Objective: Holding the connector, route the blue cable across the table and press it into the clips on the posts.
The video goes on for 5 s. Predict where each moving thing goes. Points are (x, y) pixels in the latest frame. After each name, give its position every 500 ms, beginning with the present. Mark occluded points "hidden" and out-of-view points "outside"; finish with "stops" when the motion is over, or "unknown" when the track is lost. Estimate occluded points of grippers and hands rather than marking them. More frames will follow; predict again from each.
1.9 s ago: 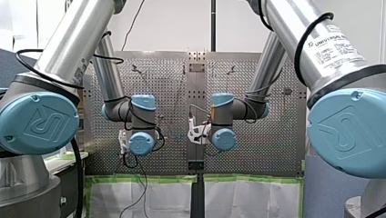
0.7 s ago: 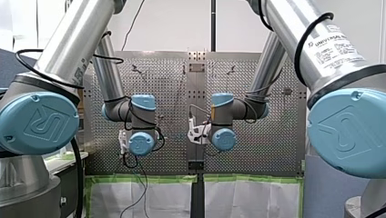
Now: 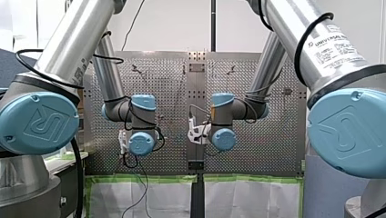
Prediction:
robot's right gripper: (206, 130) (206, 130) (206, 130) (206, 130) (206, 130) (206, 130) (206, 130) (206, 130) (205, 142) (206, 147) (199, 130)

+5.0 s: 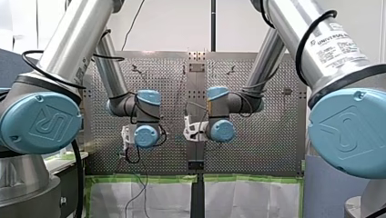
thin blue cable: (146, 170) (142, 164) (137, 156) (135, 150) (135, 147) (134, 144) (131, 141) (124, 138) (117, 135) (109, 135) (106, 134)
robot's left gripper: (158, 129) (154, 110) (146, 100) (143, 91) (146, 83) (151, 87) (142, 82) (136, 77) (134, 75) (128, 71) (120, 68)
robot's right gripper: (200, 132) (191, 106) (187, 90) (182, 88) (177, 79) (173, 74) (171, 72) (168, 70) (168, 72) (165, 75) (163, 69)

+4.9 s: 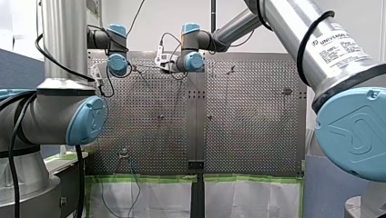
thin blue cable: (105, 134) (110, 134) (111, 133) (114, 133) (116, 133) (115, 131) (116, 134) (117, 136) (117, 135) (118, 133) (119, 127)
robot's left gripper: (121, 69) (121, 70) (124, 66) (121, 68) (122, 70) (108, 75) (113, 82) (114, 87) (122, 84) (127, 76) (134, 56)
robot's right gripper: (163, 69) (164, 73) (164, 68) (171, 69) stops

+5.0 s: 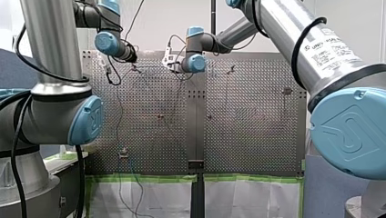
robot's left gripper: (134, 56) (136, 67) stops

